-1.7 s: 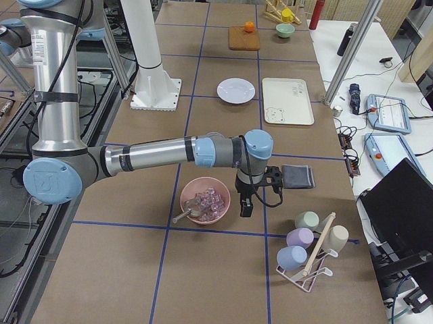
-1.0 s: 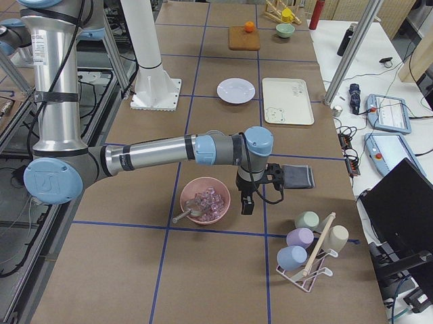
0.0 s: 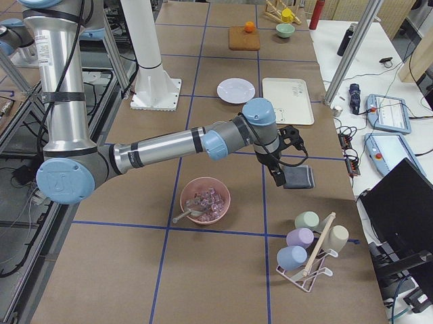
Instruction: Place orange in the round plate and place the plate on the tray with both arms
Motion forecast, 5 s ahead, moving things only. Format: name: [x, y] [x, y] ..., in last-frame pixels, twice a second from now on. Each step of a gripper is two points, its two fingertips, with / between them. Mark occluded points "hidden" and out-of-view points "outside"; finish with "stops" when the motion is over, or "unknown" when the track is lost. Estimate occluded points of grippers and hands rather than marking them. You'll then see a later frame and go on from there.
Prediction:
orange: [249, 26] [249, 26] [249, 26] [249, 26] [249, 26] [249, 26] [253, 25] [255, 32] [251, 51] [248, 67] hidden
robot's left gripper: outside [265, 0]/[260, 6] [257, 11]/[254, 16] [254, 21]/[251, 27] [251, 26]/[248, 32] [249, 28]/[246, 34] [253, 28]/[250, 33] [260, 28]/[259, 32] [256, 52]/[256, 57] [245, 72]/[245, 79] [239, 83]/[239, 90]
robot's right gripper: [269, 163]/[280, 182] [265, 138]/[276, 154] [255, 118]/[261, 134] stops

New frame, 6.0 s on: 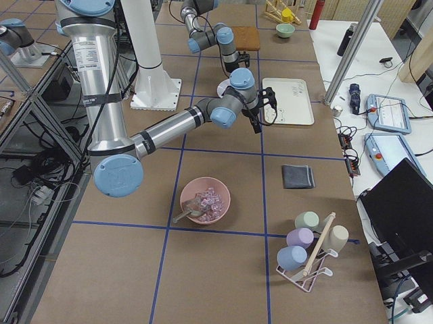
robot's left gripper: [238, 82]/[237, 91] [254, 50]/[253, 59] [264, 22]/[261, 30] [259, 0]/[256, 7] outside stops
robot's right gripper: [254, 113]/[258, 130] [255, 102]/[254, 120] [254, 95]/[248, 112] [247, 96]/[240, 112] [235, 101]/[227, 116] [224, 99]/[217, 112] [221, 95]/[215, 104] [221, 92]/[216, 100] [225, 93]/[220, 100] [229, 94]/[225, 100] [232, 94]/[230, 96]

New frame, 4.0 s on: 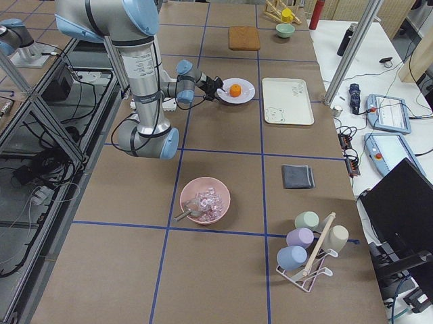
orange: [235, 90] [236, 88] [239, 87] [245, 85] [258, 84] [276, 83] [293, 85] [302, 93] [299, 94] stops
round white plate: [236, 90] [238, 89] [241, 87] [244, 86] [256, 85] [274, 83] [290, 85] [299, 93] [295, 95] stops
robot's right gripper: [225, 92]/[220, 100] [229, 94]/[225, 100] [232, 94]/[230, 97] [237, 87]/[236, 89] [243, 80]/[243, 81] [264, 82]/[263, 83] [286, 89]/[285, 89] [288, 92]/[287, 93] [279, 91]/[275, 97] [283, 86]/[274, 100] [292, 98]/[291, 111]

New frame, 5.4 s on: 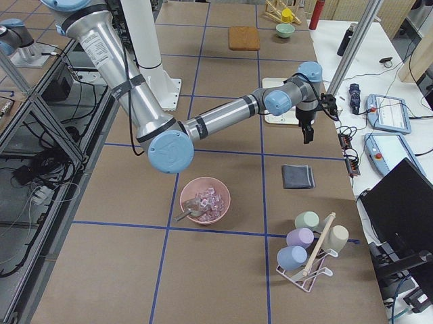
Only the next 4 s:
robot's right gripper: [301, 127]/[306, 142] [291, 176]/[300, 197] [251, 204]/[256, 227] [239, 206]/[243, 230] stops

